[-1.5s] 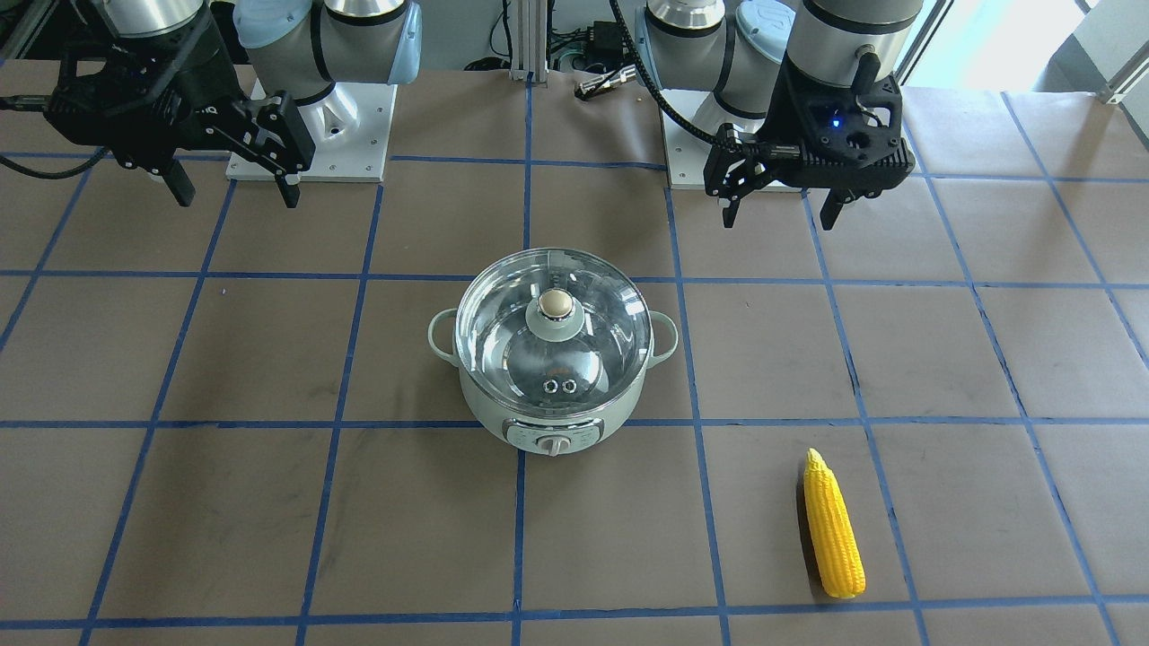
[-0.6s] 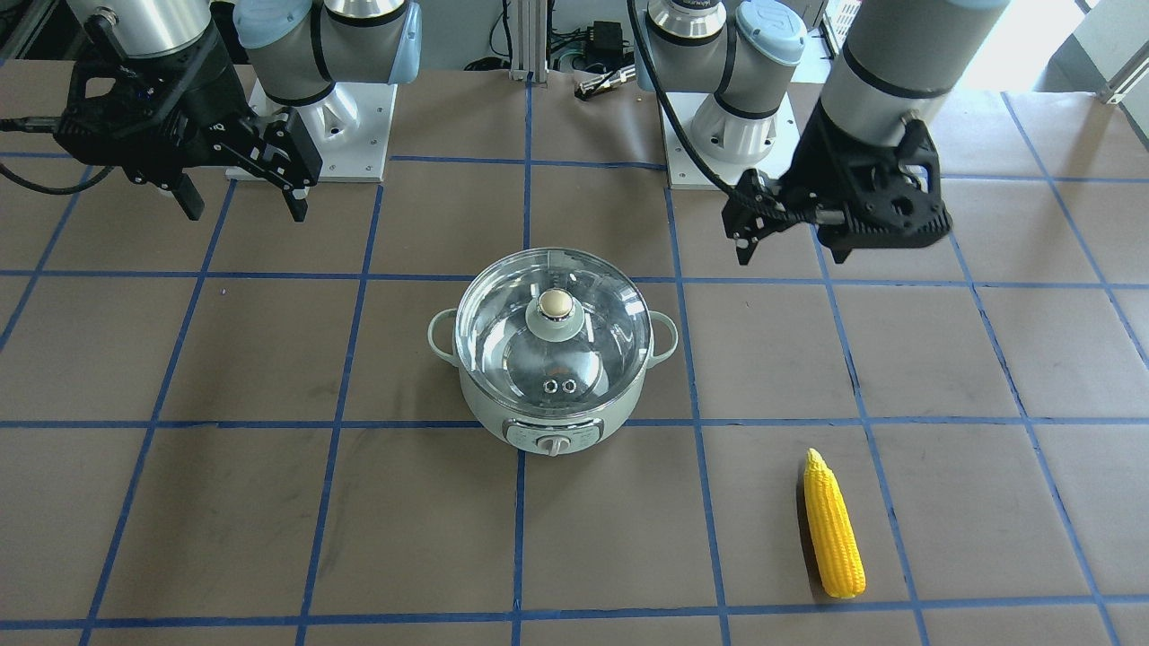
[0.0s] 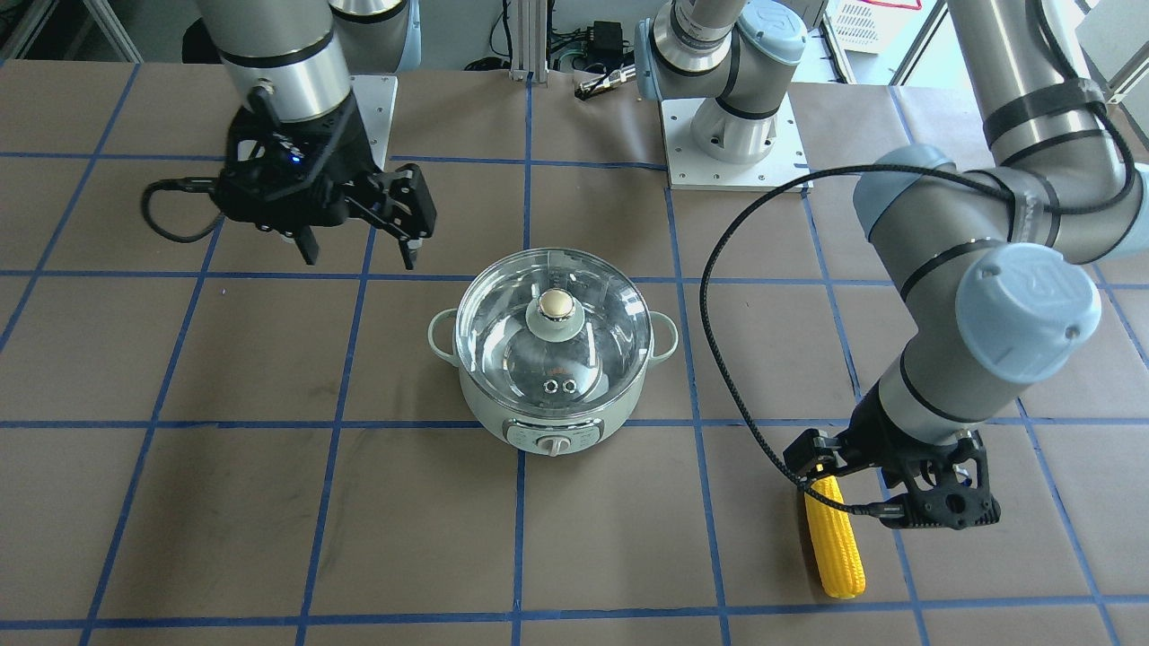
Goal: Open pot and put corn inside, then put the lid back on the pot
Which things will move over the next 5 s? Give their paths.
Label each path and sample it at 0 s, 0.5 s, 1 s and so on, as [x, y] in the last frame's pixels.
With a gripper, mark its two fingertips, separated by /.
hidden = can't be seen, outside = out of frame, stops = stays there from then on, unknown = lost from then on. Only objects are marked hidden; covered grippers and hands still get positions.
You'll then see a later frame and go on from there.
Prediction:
glass pot lid with knob: [553, 328] [553, 328] [553, 328] [553, 328] [553, 328] [533, 328] [502, 328] [471, 328] [407, 295] [342, 261] [298, 236]
yellow corn cob: [833, 524] [833, 524] [833, 524] [839, 515] [856, 487] [836, 439] [795, 379] [755, 319] [679, 325] [603, 332] [550, 340]
robot's left gripper: [884, 474]/[804, 479] [892, 527]/[819, 531] [884, 557]/[816, 564] [867, 548]/[812, 555] [863, 533]/[833, 539] [879, 447]/[852, 453] [806, 380]/[777, 385] [769, 349]/[740, 352] [712, 337]/[683, 340] [595, 333]/[568, 334] [559, 367]/[533, 367]
robot's right gripper: [401, 266]/[310, 259] [560, 321]/[479, 312] [587, 336]/[511, 325] [582, 325]/[513, 313] [571, 322]/[517, 312] [565, 322]/[526, 315] [566, 320]/[526, 313] [497, 308]/[451, 303] [326, 280]/[275, 278] [308, 236]/[258, 234] [312, 208]/[264, 206]

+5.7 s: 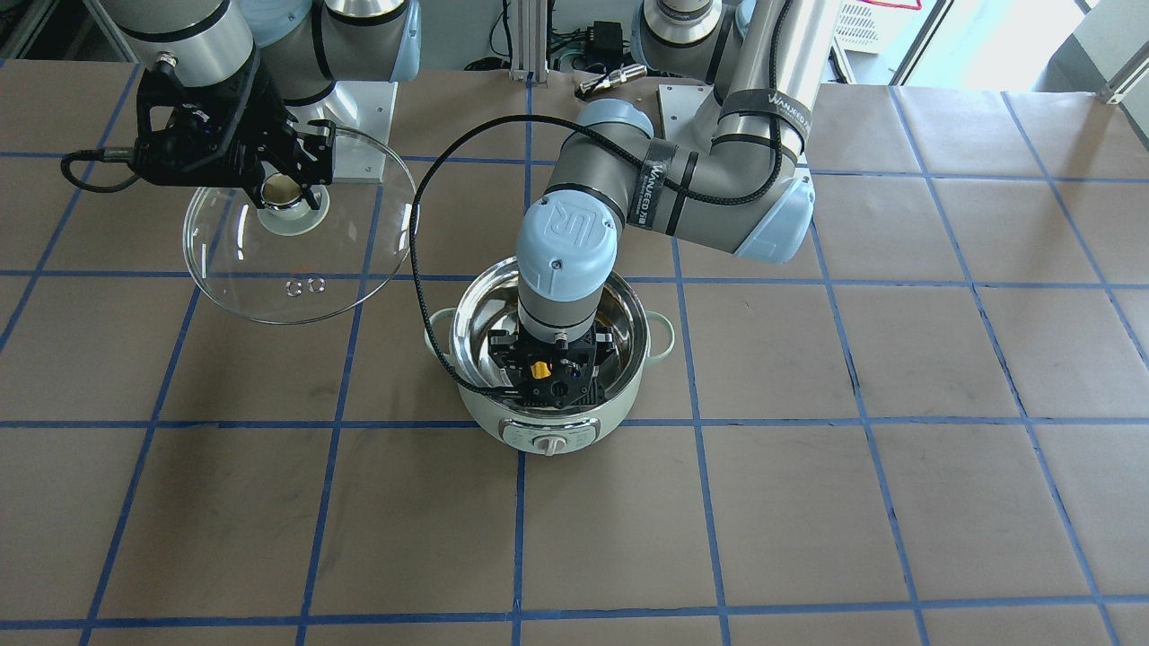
glass pot lid with knob: [300, 222] [366, 252] [432, 282] [478, 301] [511, 314] [543, 326] stops
robot's left gripper: [576, 360]/[524, 361] [622, 350]/[550, 351] [797, 314]/[717, 315] [867, 284]/[785, 289] [868, 281]/[785, 286] [862, 286]/[780, 290] [862, 287]/[780, 291] [863, 281]/[781, 285] stops
robot's right gripper: [314, 204]/[265, 202] [318, 209]/[270, 206] [394, 254]/[346, 250] [548, 295]/[504, 291] [561, 313]/[519, 307] [563, 314]/[523, 308] [569, 319]/[529, 314] [572, 323]/[532, 318] [569, 321]/[529, 316] [567, 321]/[528, 316] [579, 307]/[511, 299]

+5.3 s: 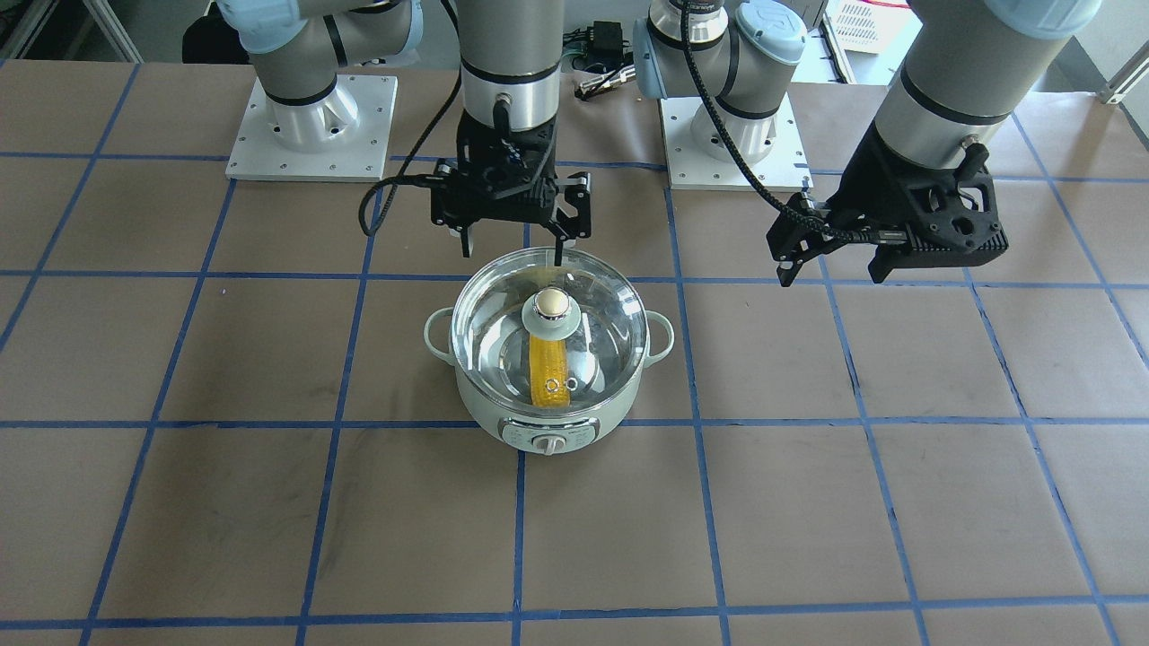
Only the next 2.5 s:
robot's right gripper: [555, 269]/[472, 259] [425, 208]/[331, 198] [355, 211]/[256, 207] [322, 212]/[219, 213] stops

